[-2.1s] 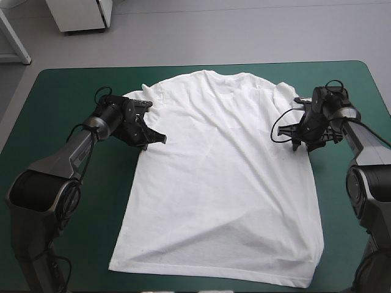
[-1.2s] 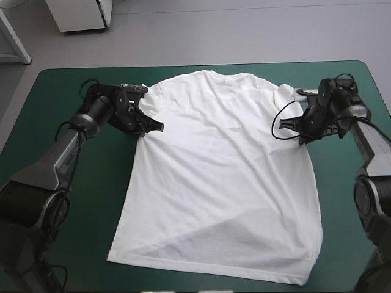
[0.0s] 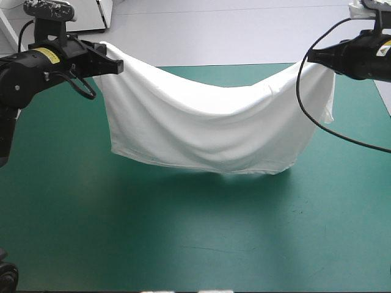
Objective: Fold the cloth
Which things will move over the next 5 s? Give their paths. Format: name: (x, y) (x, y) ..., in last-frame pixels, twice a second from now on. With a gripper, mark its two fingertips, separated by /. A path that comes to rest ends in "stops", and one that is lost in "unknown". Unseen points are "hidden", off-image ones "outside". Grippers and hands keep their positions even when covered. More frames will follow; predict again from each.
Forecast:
white t-shirt: (214, 119) (220, 86) (222, 86) (223, 124) (225, 148) (221, 173) stops
left gripper: (99, 48)/(103, 46) (116, 27)/(119, 26) (131, 52)/(134, 51) (137, 133)/(140, 132) (132, 189)/(135, 189) (122, 229)/(126, 228) (113, 204)/(126, 200) (102, 188)/(120, 187) (105, 193)/(118, 195) (108, 193)/(118, 194) (112, 193)/(118, 193)
right gripper: (318, 63)/(322, 63) (309, 43)/(313, 43) (299, 64)/(303, 64) (294, 144)/(298, 144) (300, 202)/(303, 202) (305, 232)/(310, 233) (306, 190)/(327, 192) (309, 187)/(330, 190) stops

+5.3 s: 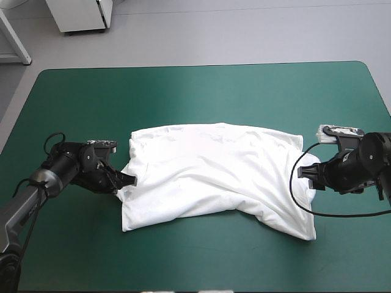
left gripper: (114, 193)/(117, 193) (138, 174)/(141, 174) (153, 185)/(157, 184) (149, 188)/(168, 189) (139, 185)/(156, 186) (127, 185)/(144, 185) (128, 184)/(145, 184) (129, 183)/(146, 183) stops
right gripper: (310, 187)/(332, 190) (310, 187)/(332, 190) (310, 187)/(332, 190) (312, 187)/(334, 190) (320, 183)/(342, 189) (321, 172)/(338, 179) (313, 169)/(328, 173) (300, 167)/(311, 169) (276, 165)/(284, 166) (264, 164)/(274, 165) (261, 165)/(277, 166)

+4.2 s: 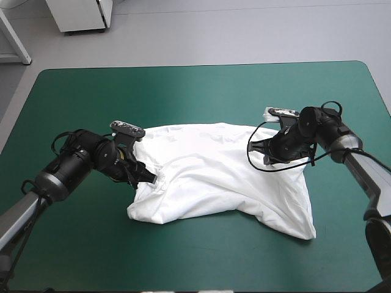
left gripper: (131, 181)/(148, 182) (131, 181)/(148, 182) (131, 181)/(148, 182) (128, 194)/(145, 195) (124, 210)/(142, 211) (124, 219)/(140, 221) (129, 220)/(140, 221) (134, 221)/(139, 221) (136, 219)/(140, 220) (136, 216)/(140, 217) (137, 202)/(141, 203)
right gripper: (265, 164)/(272, 164) (263, 164)/(275, 165) (260, 165)/(279, 166) (275, 177)/(295, 179) (293, 190)/(315, 194) (304, 202)/(326, 207) (304, 212)/(326, 217) (304, 222)/(326, 227) (303, 223)/(321, 227) (302, 220)/(312, 222) (301, 204)/(305, 205)

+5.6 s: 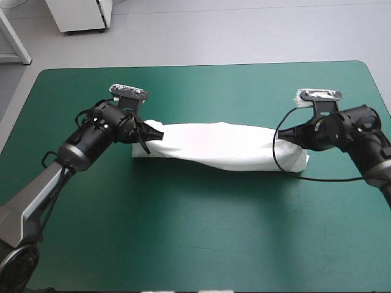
white t-shirt: (225, 146) (224, 143) (223, 142) (222, 141) (222, 141) (221, 140) (221, 140) (221, 140) (221, 140) (219, 140) (218, 140)
left gripper: (140, 137)/(144, 137) (146, 121)/(150, 122) (148, 124)/(153, 125) (151, 126)/(157, 127) (162, 120)/(173, 121) (175, 118)/(189, 120) (201, 137)/(207, 138) (212, 145)/(215, 146) stops
right gripper: (296, 143)/(300, 144) (289, 125)/(292, 126) (284, 128)/(289, 128) (280, 130)/(288, 130) (281, 125)/(294, 125) (283, 120)/(300, 121) (284, 121)/(301, 122) (287, 129)/(305, 133) (292, 142)/(312, 150) (283, 152)/(297, 155) (279, 152)/(285, 152)

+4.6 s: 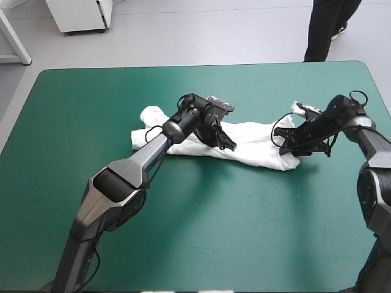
white t-shirt: (219, 140) (217, 139) (213, 127) (209, 125) (204, 124) (195, 124) (182, 127) (175, 131) (173, 134) (175, 134) (178, 133)
left gripper: (213, 145)/(216, 146) (213, 145)/(216, 146) (213, 146)/(216, 146) (206, 142)/(209, 142) (174, 151)/(177, 151) (141, 163)/(144, 164) (127, 172)/(131, 173) (129, 175)/(133, 175) stops
right gripper: (280, 153)/(293, 155) (279, 150)/(283, 150) (269, 118)/(272, 120) (259, 115)/(262, 118) (248, 111)/(251, 114) (221, 109)/(224, 112) (178, 116)/(181, 118) (152, 126)/(164, 127) (162, 123)/(184, 122) (188, 121)/(203, 120) (200, 129)/(210, 130)

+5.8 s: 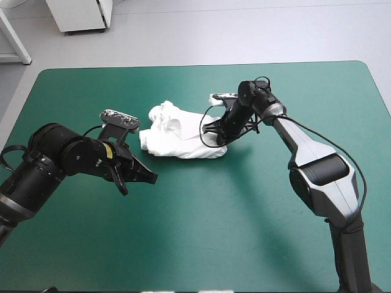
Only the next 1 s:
white t-shirt: (183, 133) (257, 136) (327, 138)
right gripper: (218, 143)/(221, 145) (293, 151)/(297, 153) (366, 159)/(370, 161)

